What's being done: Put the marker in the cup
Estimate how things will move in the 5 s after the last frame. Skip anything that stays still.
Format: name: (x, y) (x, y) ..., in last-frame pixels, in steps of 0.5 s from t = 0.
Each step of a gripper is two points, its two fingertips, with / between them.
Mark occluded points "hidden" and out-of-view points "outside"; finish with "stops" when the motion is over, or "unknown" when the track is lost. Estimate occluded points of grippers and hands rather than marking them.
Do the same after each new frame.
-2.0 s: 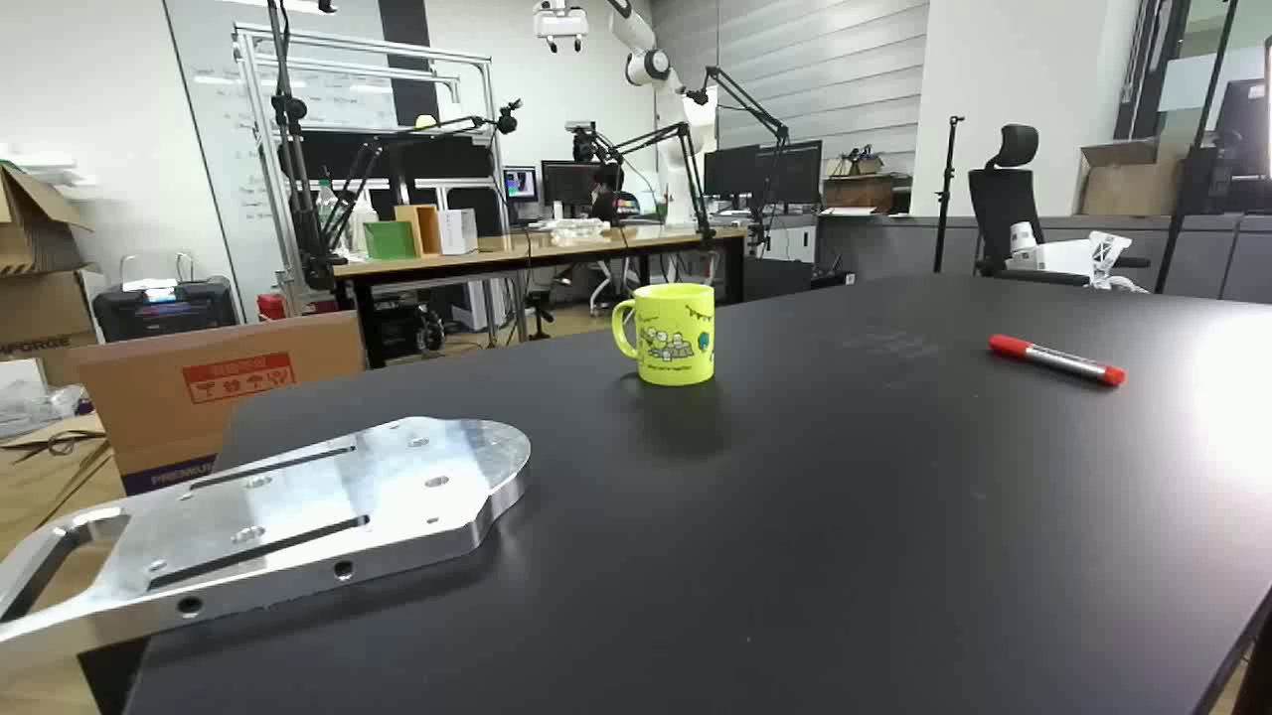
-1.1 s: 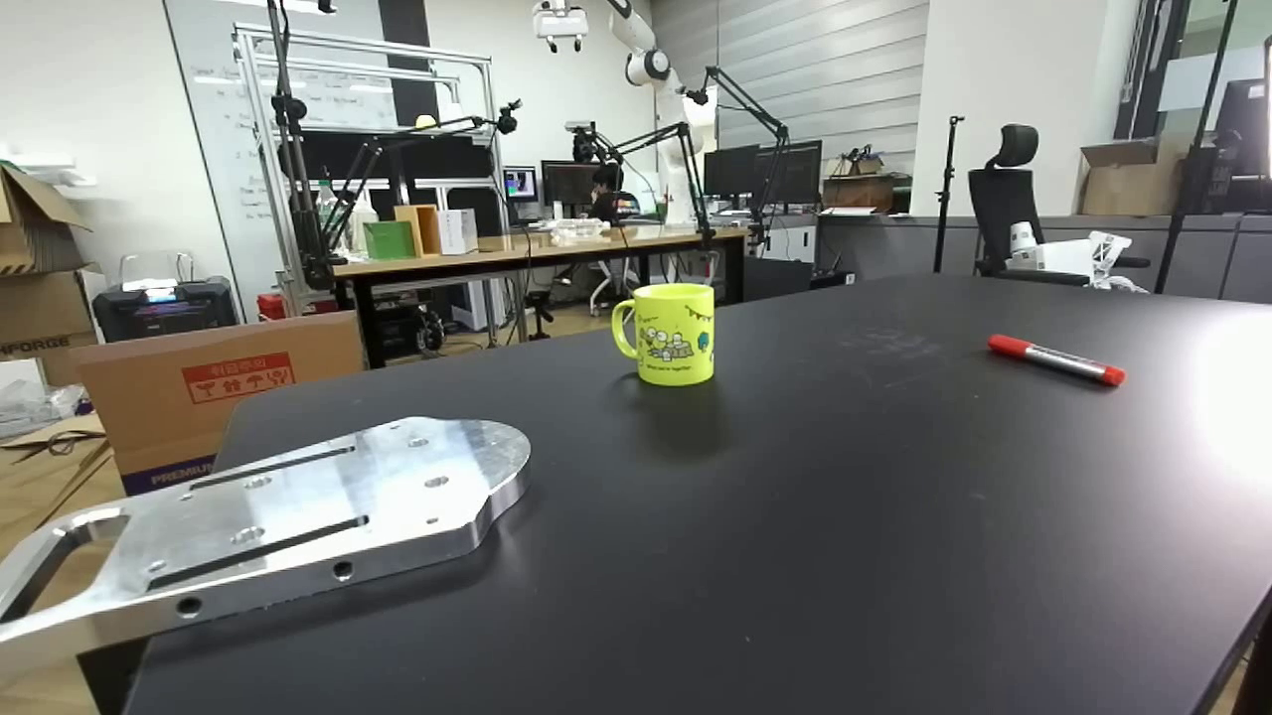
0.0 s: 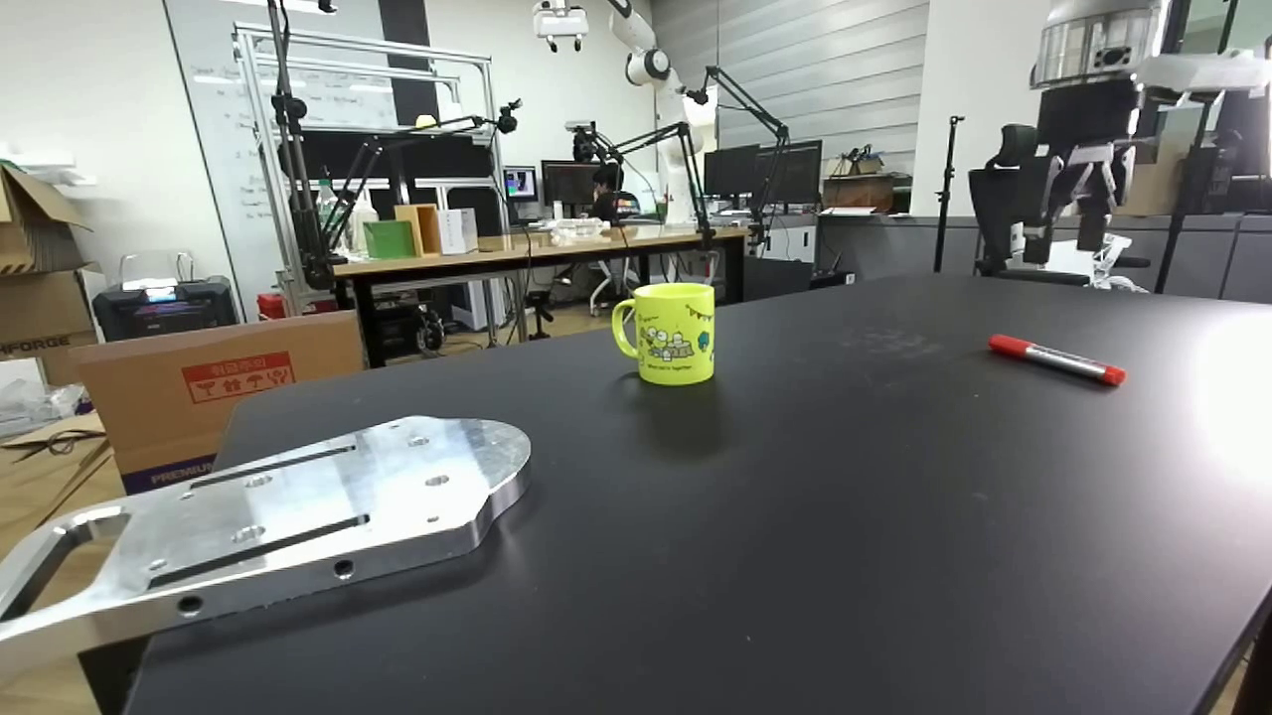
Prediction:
red-capped marker: (1055, 360) (1055, 360) (1055, 360) (1061, 361) (1058, 328) (996, 277) (898, 226) (800, 174) (767, 155) stops
gripper: (1085, 248)/(1037, 260) (1092, 316)/(1043, 326) (1093, 349)/(1042, 357) (1065, 361)/(1040, 364) (1087, 345)/(1069, 344) (997, 274)/(977, 269) (852, 214)/(833, 206) (773, 179)/(756, 169) stops

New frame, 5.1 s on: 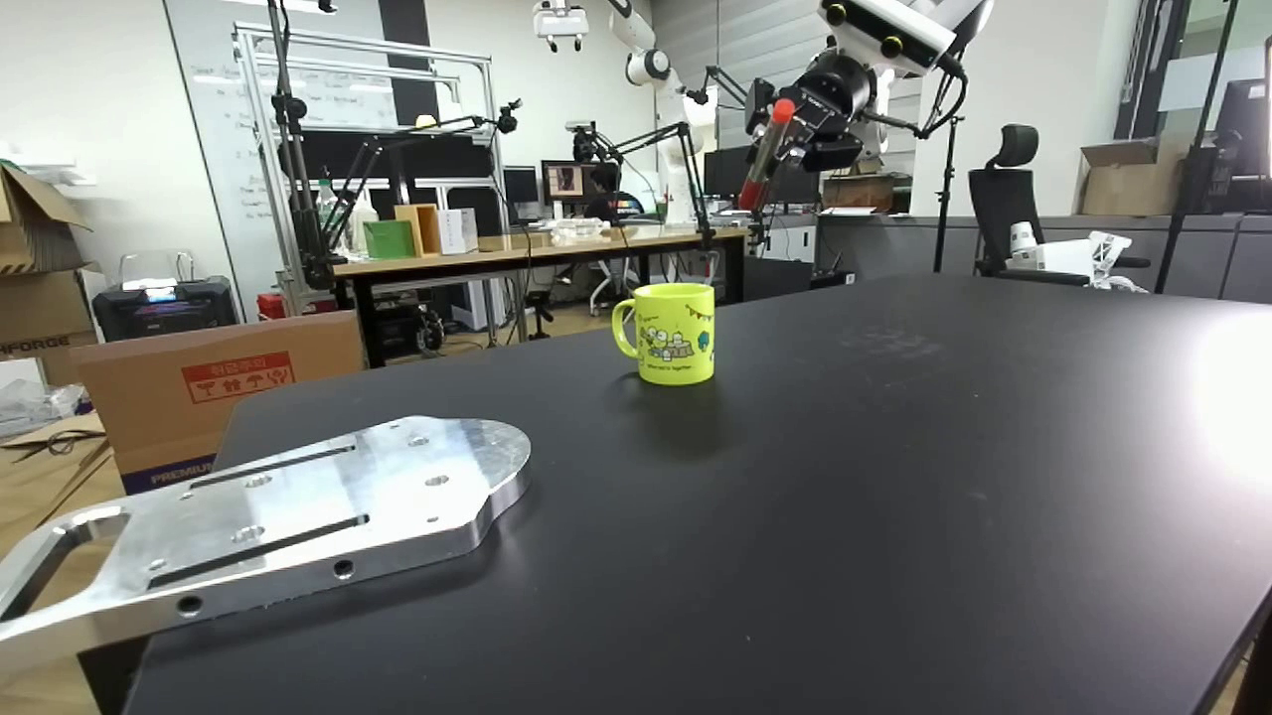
red-capped marker: (765, 155) (749, 167) (719, 181) (701, 182) (697, 206) (696, 226) (699, 239) (700, 242) (696, 243) (692, 249) (690, 262)
gripper: (770, 171)/(754, 160) (755, 184)/(739, 173) (724, 195)/(709, 184) (703, 198)/(688, 187) (701, 219)/(686, 209) (701, 242)/(685, 233) (705, 255)/(690, 247) (704, 253)/(689, 245) (700, 255)/(685, 246) (696, 260)/(682, 251) (696, 269)/(681, 261)

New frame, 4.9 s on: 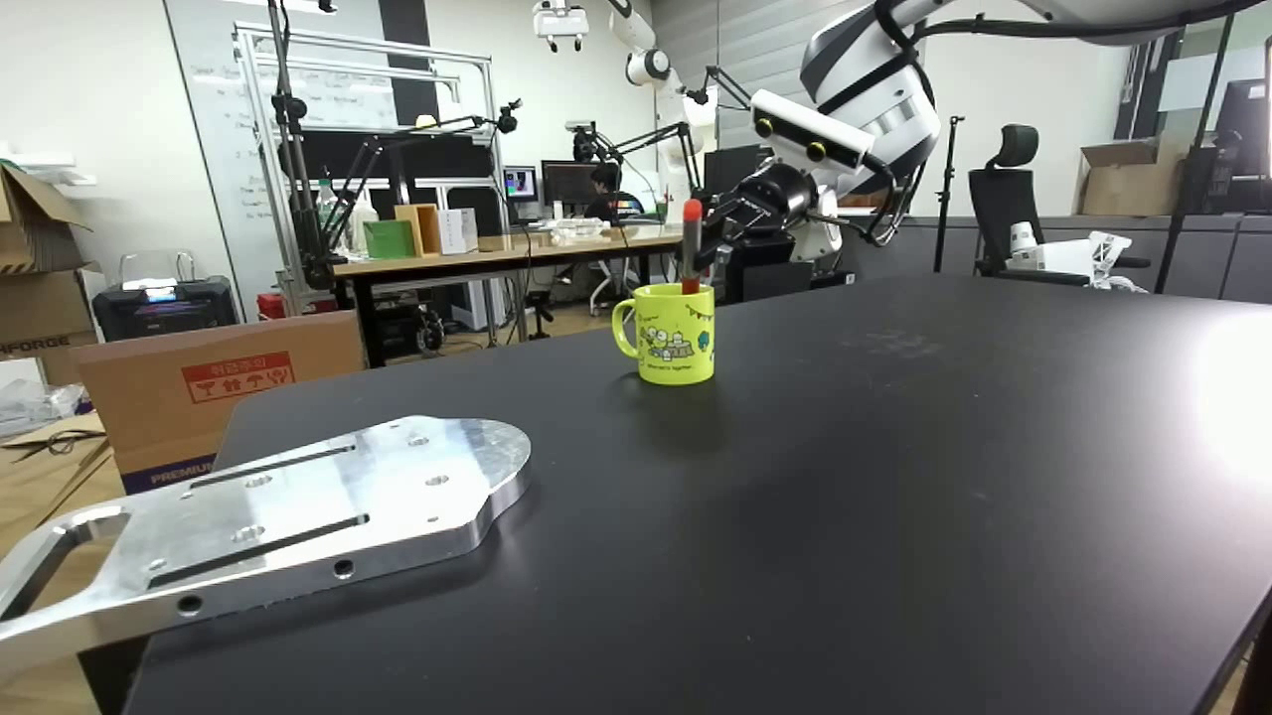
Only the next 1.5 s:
red-capped marker: (692, 256) (685, 279) (678, 302) (674, 318)
gripper: (696, 267)/(681, 258) (696, 271)/(681, 262) (702, 250)/(657, 219) (710, 196)/(643, 149)

